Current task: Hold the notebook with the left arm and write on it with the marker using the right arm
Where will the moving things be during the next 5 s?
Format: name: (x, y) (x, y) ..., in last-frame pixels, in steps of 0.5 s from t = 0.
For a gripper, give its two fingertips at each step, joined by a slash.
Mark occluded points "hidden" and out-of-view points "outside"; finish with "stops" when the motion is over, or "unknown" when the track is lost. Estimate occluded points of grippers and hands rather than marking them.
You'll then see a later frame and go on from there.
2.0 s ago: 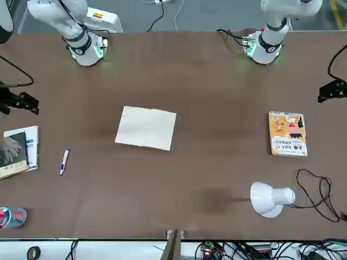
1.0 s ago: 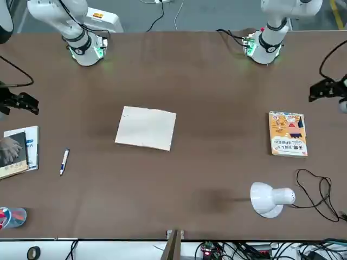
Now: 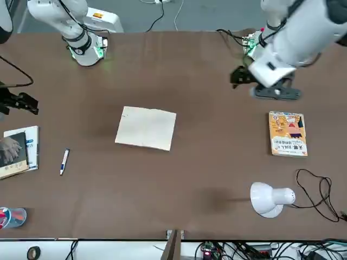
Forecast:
right gripper: (234, 88)/(232, 83) (202, 87)/(200, 83) (182, 94)/(180, 89) (171, 105)/(169, 101) (169, 112)/(167, 107) (168, 117)/(166, 113) (168, 122)/(166, 119) (166, 126)/(164, 122) (165, 130)/(164, 126) (166, 133)/(165, 129) (168, 135)/(166, 131)

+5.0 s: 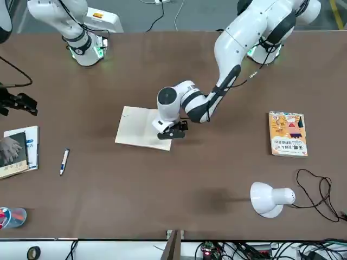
left gripper: (36, 115)/(37, 110) (36, 115)/(37, 110) (37, 115)/(38, 110) (37, 115)/(38, 110) (36, 120)/(37, 115) (35, 125)/(36, 120) (34, 129)/(35, 125) (48, 143)/(49, 139) (60, 147)/(60, 143) (66, 148)/(66, 144) (68, 150)/(69, 146)

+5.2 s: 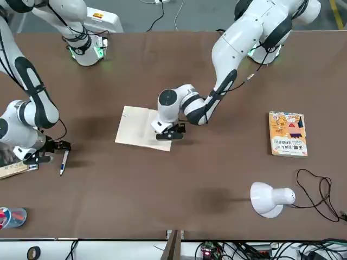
white and blue marker: (65, 162) (65, 162) (65, 162) (65, 162) (64, 162) (64, 162) (64, 162) (63, 162) (63, 162) (79, 156) (91, 148)
left gripper: (69, 151)/(70, 147) (70, 152)/(69, 148) (70, 153)/(68, 150) (72, 153)/(65, 152) (72, 153)/(63, 153) (70, 154)/(64, 153) (68, 155)/(64, 154) (66, 156)/(62, 155) (67, 156)/(63, 155) (83, 151)/(81, 148) (94, 143)/(93, 140)

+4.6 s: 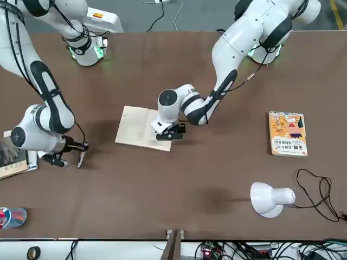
white and blue marker: (82, 155) (94, 147) (105, 139) (116, 131) (120, 122) (123, 114) (125, 109) (127, 106) (128, 104) stops
left gripper: (86, 149)/(85, 146) (97, 141)/(95, 138) (107, 133)/(106, 130) (117, 125)/(117, 121) (121, 117)/(120, 114) (124, 110)/(123, 107) (126, 105)/(125, 102) (127, 101)/(126, 98) (129, 99)/(127, 96) stops

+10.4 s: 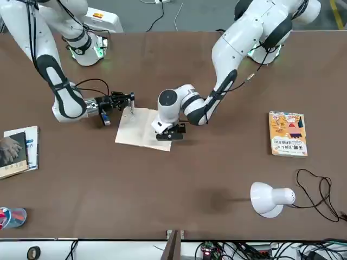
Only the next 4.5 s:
white and blue marker: (132, 103) (132, 105) (130, 106) (128, 107) (126, 108) (125, 108) (126, 108) (127, 108) (129, 107) (130, 107)
left gripper: (133, 99)/(132, 96) (133, 100)/(131, 97) (132, 102)/(130, 98) (129, 104)/(128, 100) (127, 104)/(126, 101) (127, 105)/(125, 101) (127, 105)/(126, 101) (129, 104)/(127, 101) (130, 104)/(129, 100) (132, 103)/(130, 100)

